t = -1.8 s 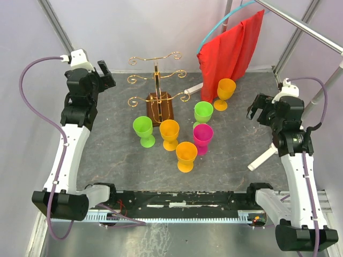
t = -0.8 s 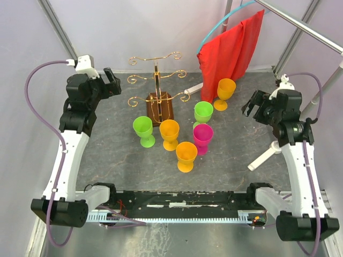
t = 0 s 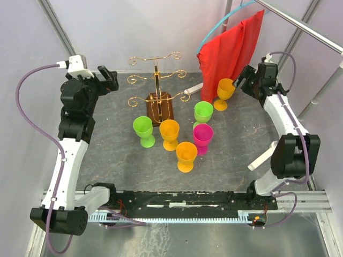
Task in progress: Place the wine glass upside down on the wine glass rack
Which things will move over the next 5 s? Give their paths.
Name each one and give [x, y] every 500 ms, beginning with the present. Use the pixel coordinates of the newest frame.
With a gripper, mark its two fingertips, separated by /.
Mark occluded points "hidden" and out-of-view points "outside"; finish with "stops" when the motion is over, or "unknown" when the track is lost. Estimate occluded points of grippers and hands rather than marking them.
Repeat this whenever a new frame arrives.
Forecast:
orange wine glass: [225, 93] [225, 94] [231, 87] [199, 72] [166, 60] [139, 64] [129, 71] [125, 73] [127, 73] [126, 66] [111, 62]
robot's left gripper: [95, 76]/[115, 72] [98, 77]/[117, 73] [103, 69]/[121, 63] [112, 62]/[120, 48] [117, 70]/[112, 53] [116, 72]/[108, 58] [117, 73]/[110, 60] [118, 72]/[114, 63] [117, 66]/[116, 64] [118, 58]/[117, 56] [102, 44]/[103, 44]
robot's right gripper: [234, 83]/[247, 90] [233, 90]/[236, 91] [244, 85]/[244, 85] [252, 45]/[252, 45] [179, 56]/[179, 56] [150, 55]/[150, 55] [142, 61]/[142, 61] [138, 63]/[138, 63] [138, 64]/[138, 64] [142, 77]/[154, 62] [171, 76]/[188, 62]

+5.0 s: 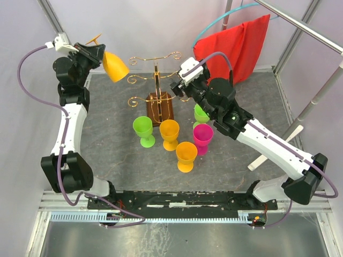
orange wine glass: [110, 62] [113, 75] [125, 81] [133, 79] [138, 74] [139, 72] [139, 77] [135, 80] [125, 81] [122, 75] [122, 79]
robot's left gripper: [102, 46]/[103, 45] [107, 63]/[109, 63] [124, 70]/[126, 70] [134, 70]/[135, 70] [137, 64]/[138, 65] [140, 63]/[141, 64] [140, 68]/[141, 68] [136, 72]/[137, 73] [125, 73]/[126, 73] [124, 65]/[126, 66] [126, 71]/[127, 73]
robot's right gripper: [173, 77]/[189, 64] [184, 81]/[200, 68] [183, 82]/[199, 69] [182, 82]/[198, 69] [182, 83]/[198, 70] [184, 82]/[199, 69] [182, 82]/[198, 69] [174, 81]/[190, 67] [160, 71]/[177, 56] [143, 62]/[157, 50] [139, 54]/[148, 53]

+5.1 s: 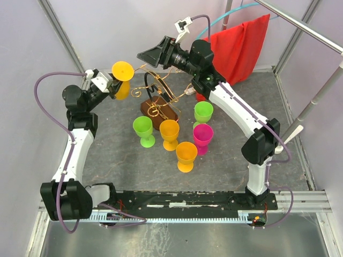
orange wine glass: [122, 80] [122, 80] [122, 80] [121, 80] [126, 69] [127, 66] [126, 69] [125, 72] [124, 74] stops
robot's left gripper: [125, 72]/[126, 74] [125, 75]/[127, 76] [125, 73]/[126, 74] [124, 73]/[126, 75] [122, 73]/[126, 77] [118, 69]/[125, 75] [118, 66]/[126, 72] [121, 67]/[128, 73] [124, 69]/[126, 71] stops
robot's right gripper: [138, 55]/[146, 55] [133, 59]/[139, 60] [126, 68]/[130, 69] [127, 68]/[127, 68] [131, 60]/[131, 60] [133, 55]/[133, 55] [132, 59]/[132, 59] [129, 62]/[129, 62] [128, 63]/[128, 63] [129, 63]/[129, 63] [138, 60]/[140, 63]

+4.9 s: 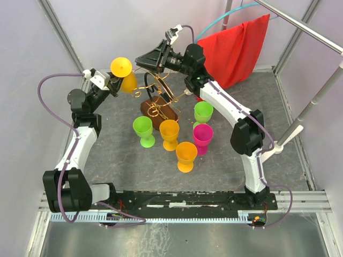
orange wine glass: [125, 75] [117, 77] [121, 89] [127, 90] [131, 90] [133, 87] [130, 84] [128, 84] [131, 86] stops
robot's left gripper: [124, 70]/[126, 71] [110, 68]/[112, 69] [120, 83]/[122, 84] [127, 83]/[128, 84] [131, 83]/[133, 84] [131, 80]/[132, 81] [128, 74]/[130, 75] [123, 78]/[125, 78] [130, 79]/[132, 80] [128, 81]/[134, 84] [119, 90]/[127, 92]
robot's right gripper: [136, 60]/[137, 63] [151, 58]/[154, 60] [161, 69]/[167, 70] [163, 68]/[170, 68] [164, 70]/[171, 70] [164, 69]/[171, 69] [165, 69]/[172, 69] [165, 69]/[172, 69] [165, 70]/[172, 70] [163, 64]/[173, 64] [166, 67]/[178, 65]

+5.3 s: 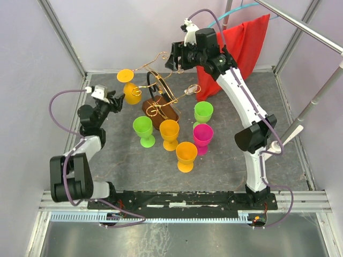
green wine glass: [203, 115] [203, 115] [203, 115] [203, 115] [203, 115] [207, 109] [216, 94] [212, 58] [174, 42] [142, 47] [127, 51]
robot's left gripper: [115, 91]/[124, 94] [109, 93]/[120, 97] [104, 79]/[117, 83] [106, 59]/[117, 63] [109, 58]/[120, 62] [109, 53]/[120, 57] [106, 42]/[117, 42] [107, 48]/[113, 41] [106, 47]/[106, 36] [108, 49]/[106, 39] [113, 53]/[111, 42]
robot's right gripper: [165, 65]/[177, 62] [174, 80]/[186, 76] [203, 83]/[218, 79] [211, 105]/[225, 103] [208, 107]/[219, 106] [212, 108]/[213, 108] [229, 88]/[229, 88] [237, 46]/[237, 46] [181, 43]/[181, 43] [156, 39]/[156, 39] [140, 47]/[140, 47]

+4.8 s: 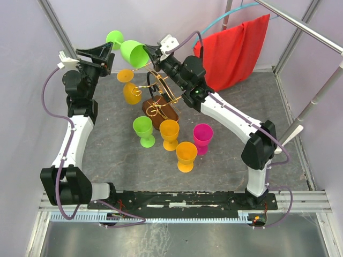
green wine glass: [130, 51] [121, 52] [118, 59] [119, 58] [119, 58] [120, 54] [112, 66] [104, 79] [105, 92] [108, 97] [108, 97]
robot's left gripper: [113, 53]/[111, 42] [113, 53]/[111, 43] [112, 51]/[110, 43] [112, 52]/[110, 44] [109, 48]/[108, 46] [111, 41]/[111, 40] [89, 44]/[89, 43] [92, 61]/[94, 61] [106, 81]/[107, 82] [107, 84]/[108, 84] [108, 83]/[109, 84]
robot's right gripper: [144, 46]/[144, 46] [135, 48]/[135, 48] [132, 55]/[132, 55] [131, 56]/[131, 56] [133, 56]/[133, 56] [133, 66]/[142, 58] [146, 66]/[163, 51] [154, 66]/[171, 51] [161, 93]/[175, 81] [158, 95]/[168, 86] [151, 87]/[161, 81]

